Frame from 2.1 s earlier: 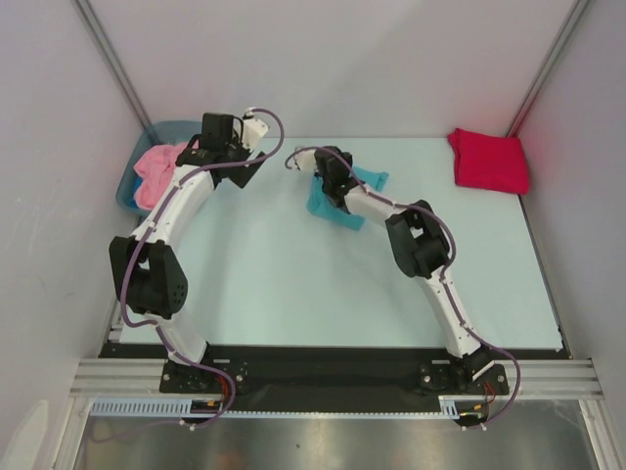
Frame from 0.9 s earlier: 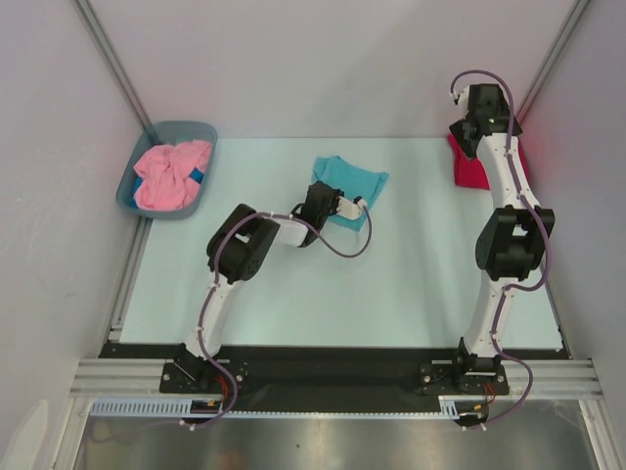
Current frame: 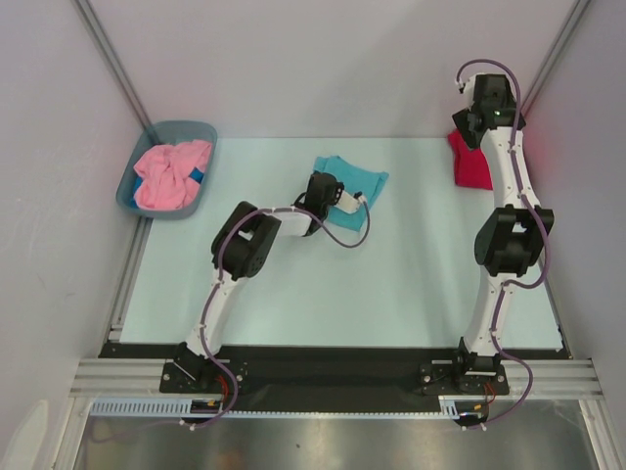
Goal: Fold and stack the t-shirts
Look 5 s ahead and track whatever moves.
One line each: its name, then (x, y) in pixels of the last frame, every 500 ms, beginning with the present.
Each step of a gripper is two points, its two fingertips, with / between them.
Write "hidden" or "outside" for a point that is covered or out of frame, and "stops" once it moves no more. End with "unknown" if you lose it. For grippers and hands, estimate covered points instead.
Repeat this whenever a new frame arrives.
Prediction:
teal t-shirt: (347, 192) (347, 192) (347, 192) (347, 192) (347, 192) (347, 192) (347, 192) (347, 192) (348, 191) (357, 182) (369, 164)
robot's left gripper: (317, 172)/(317, 172) (326, 124)/(326, 124) (331, 163)/(331, 163) (288, 108)/(289, 110) (129, 141)/(159, 155) (138, 158)/(167, 173) (132, 143)/(163, 158) (130, 128)/(161, 142) (131, 125)/(162, 139) (125, 113)/(154, 128) (120, 99)/(152, 113)
robot's right gripper: (482, 143)/(514, 127) (483, 138)/(516, 123) (479, 138)/(512, 122) (445, 138)/(475, 119) (348, 210)/(363, 185) (332, 232)/(339, 205) (336, 224)/(340, 198) (333, 228)/(340, 202) (331, 232)/(338, 206) (360, 202)/(360, 202) (375, 157)/(375, 157)

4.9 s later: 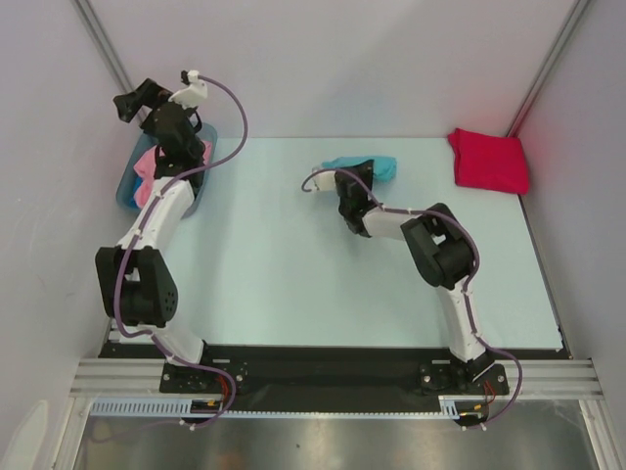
teal t-shirt: (360, 170) (434, 121) (476, 113) (504, 116) (498, 127) (493, 138) (491, 143) (496, 132) (496, 133) (489, 147) (482, 161)
robot's left gripper: (118, 98)/(151, 112) (140, 100)/(170, 116) (153, 96)/(181, 113) (153, 91)/(178, 111) (156, 85)/(180, 107) (159, 85)/(182, 107) (162, 93)/(184, 115) (163, 94)/(185, 115) (173, 93)/(194, 115) (175, 97)/(194, 119) (174, 100)/(194, 121)
robot's right gripper: (372, 161)/(372, 161) (435, 100)/(435, 100) (481, 92)/(481, 92) (525, 86)/(525, 86) (499, 169)/(499, 169) (494, 163)/(494, 163) (495, 132)/(495, 132) (505, 120)/(505, 120) (489, 138)/(489, 138) (488, 162)/(488, 162) (485, 166)/(485, 166)

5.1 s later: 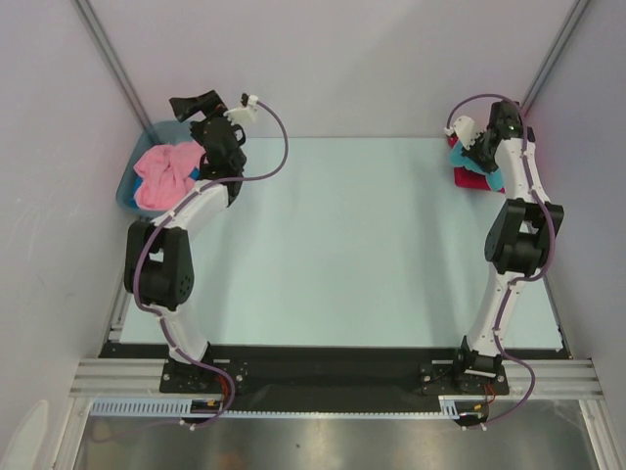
teal t-shirt: (481, 163) (474, 162) (498, 148) (517, 115) (493, 158) (491, 161) stops
robot's left gripper: (174, 100)/(193, 121) (171, 100)/(191, 121) (172, 100)/(192, 121) (182, 102)/(201, 123) (183, 110)/(201, 133) (182, 108)/(200, 131) (196, 130)/(214, 153) (220, 125)/(232, 150) (248, 117)/(251, 143) (258, 110)/(259, 136) (263, 112)/(263, 138)
robot's right gripper: (486, 168)/(486, 168) (490, 158)/(490, 158) (519, 113)/(519, 113) (537, 99)/(537, 99) (486, 190)/(490, 187) (462, 198)/(489, 179) (486, 159)/(519, 150) (483, 146)/(513, 144) (483, 151)/(510, 157) (485, 140)/(509, 149) (480, 147)/(501, 154)

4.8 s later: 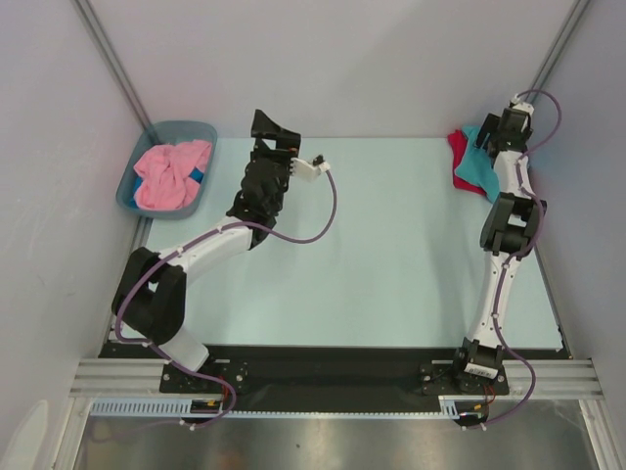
robot's left gripper: (261, 112)/(261, 138) (267, 113)/(267, 138) (271, 116)/(269, 141) (271, 114)/(270, 139) (271, 113)/(270, 138) (274, 111)/(273, 136) stops
robot's right gripper: (482, 142)/(506, 151) (489, 149)/(491, 149) (487, 143)/(487, 143) (478, 129)/(501, 132) (485, 145)/(496, 146) (495, 146)/(495, 146) (479, 143)/(479, 143) (471, 142)/(471, 142) (464, 139)/(474, 139) (467, 143)/(482, 143) (474, 138)/(498, 141)

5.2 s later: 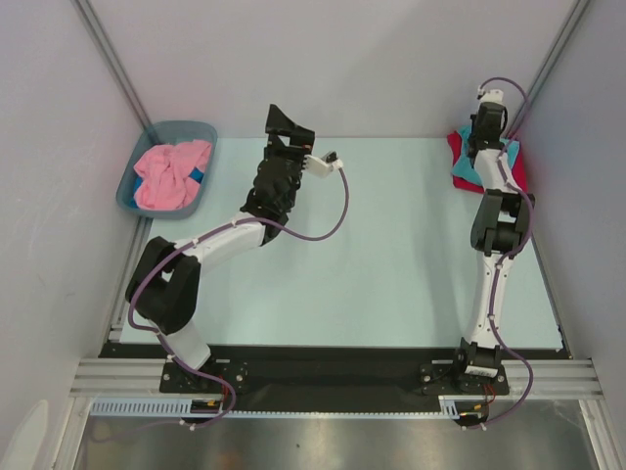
robot's left gripper: (275, 106)/(275, 131) (274, 104)/(274, 129) (274, 104)/(274, 129) (273, 103)/(273, 128) (267, 93)/(270, 118) (259, 102)/(262, 127) (251, 98)/(256, 123) (249, 98)/(256, 123) (243, 108)/(253, 133) (235, 121)/(247, 148) (236, 127)/(249, 154)
robot's right gripper: (486, 135)/(489, 135) (483, 127)/(483, 127) (482, 118)/(498, 105) (521, 113)/(521, 113) (478, 141)/(478, 141) (481, 131)/(481, 131) (514, 136)/(514, 136) (511, 152)/(511, 152) (515, 150)/(515, 150) (513, 124)/(513, 124) (480, 151)/(480, 151)

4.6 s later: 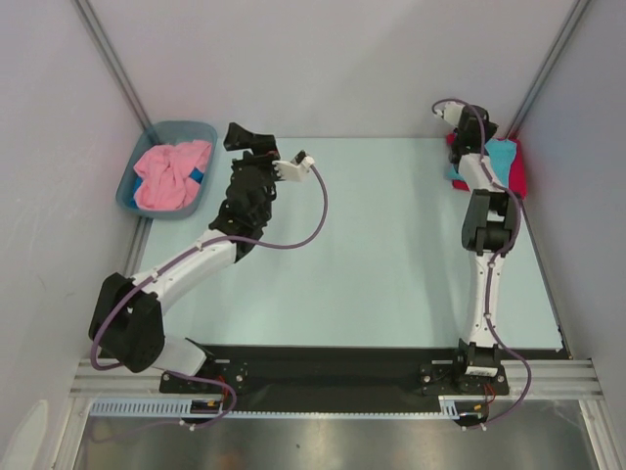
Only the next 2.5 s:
teal t-shirt: (482, 161) (488, 163) (494, 165) (499, 167) stops
robot's left gripper: (235, 124)/(248, 150) (237, 126)/(248, 154) (241, 122)/(253, 149) (253, 112)/(265, 139) (248, 108)/(271, 136) (236, 142)/(268, 161)
robot's right gripper: (497, 126)/(497, 126) (485, 152)/(485, 152) (504, 157)/(504, 157) (465, 152)/(481, 137) (432, 131)/(465, 123) (425, 99)/(460, 93)

